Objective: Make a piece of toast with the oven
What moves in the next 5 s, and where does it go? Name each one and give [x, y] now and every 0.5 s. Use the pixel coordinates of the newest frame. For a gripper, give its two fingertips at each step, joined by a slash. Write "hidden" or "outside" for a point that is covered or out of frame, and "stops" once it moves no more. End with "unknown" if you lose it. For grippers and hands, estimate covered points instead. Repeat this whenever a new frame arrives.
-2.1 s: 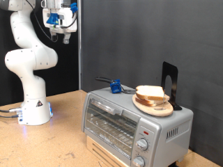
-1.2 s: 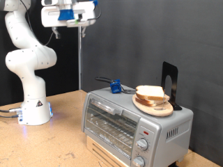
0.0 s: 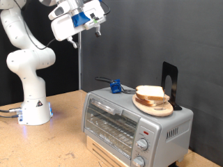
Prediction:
glass toaster oven door: [110, 125] [110, 125] [110, 125] [110, 125] [110, 125] [109, 125] [108, 126] [105, 127] [101, 131] [93, 146] [89, 157]
gripper: [79, 47]/[97, 37] [85, 55]/[100, 43] [90, 76]/[105, 65] [93, 82]/[110, 70] [85, 91]/[102, 81] [82, 108]/[100, 98] [78, 116]/[95, 106] [70, 118]/[88, 107] [63, 123]/[84, 113] [56, 138]/[80, 129] [50, 147]/[74, 138]

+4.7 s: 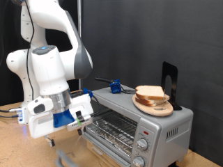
gripper: [55, 143]/[79, 134] [45, 148]/[69, 138] [58, 137]/[77, 122] [68, 108]/[84, 91] [76, 98]/[92, 81] [95, 77]/[101, 62] [103, 70]/[105, 57] [112, 58]/[113, 50] [109, 59]/[111, 52] [106, 65]/[108, 58] [107, 71]/[108, 64]

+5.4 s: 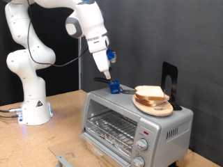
spatula with blue grip block: [117, 87] [117, 87] [117, 87] [117, 87] [117, 87] [117, 86] [118, 82] [119, 76] [111, 78] [96, 80] [87, 84]
gripper: [109, 77]/[110, 71] [111, 83]/[112, 77] [112, 86]/[113, 80] [113, 89]/[114, 82] [114, 90]/[115, 83] [114, 89]/[115, 85] [116, 87]/[117, 83] [118, 79]/[118, 76] [107, 82]/[108, 78] [89, 83]/[93, 80] [79, 90]/[84, 86]

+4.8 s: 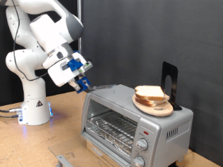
spatula with blue grip block: [87, 85] [87, 82] [87, 83] [91, 83] [99, 78] [103, 79] [107, 79] [111, 81] [115, 84] [119, 87] [120, 88]
gripper: [80, 89]/[85, 85] [83, 86]/[86, 84] [84, 85]/[85, 84] [86, 87]/[88, 84] [95, 79]/[97, 76] [99, 82]/[102, 79] [103, 82]/[106, 79] [104, 81]/[107, 78] [108, 85]/[111, 82] [115, 90]/[118, 87] [116, 91]/[119, 88]

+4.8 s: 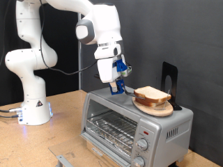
spatula with blue grip block: [120, 88] [120, 88] [120, 86] [121, 86] [123, 87] [127, 87] [130, 88] [132, 90] [132, 91] stops
gripper: [116, 91]/[119, 88] [117, 91]/[119, 88] [116, 89]/[118, 87] [117, 89]/[119, 86] [119, 90]/[122, 87] [124, 90]/[126, 87] [127, 92]/[129, 88] [128, 93]/[131, 90] [129, 95]/[132, 92] [128, 95]/[130, 92] [127, 96]/[129, 92]

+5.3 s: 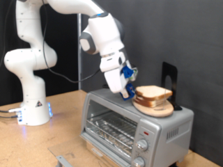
spatula with blue grip block: [131, 91] [130, 90] [129, 85] [122, 80] [111, 82] [89, 81] [79, 83] [74, 92] [66, 108] [65, 118] [67, 119]
slice of white bread: [153, 93] [152, 91] [151, 85] [145, 81] [133, 82] [111, 81] [100, 84] [95, 93] [88, 111] [86, 122] [89, 122]
gripper: [127, 96]/[129, 91] [126, 94]/[128, 90] [125, 89]/[127, 85] [120, 84]/[122, 80] [108, 87]/[110, 82] [85, 86]/[88, 81] [76, 87]/[80, 82] [70, 96]/[73, 91] [61, 115]/[65, 110] [59, 125]/[64, 119] [62, 124]/[66, 118]

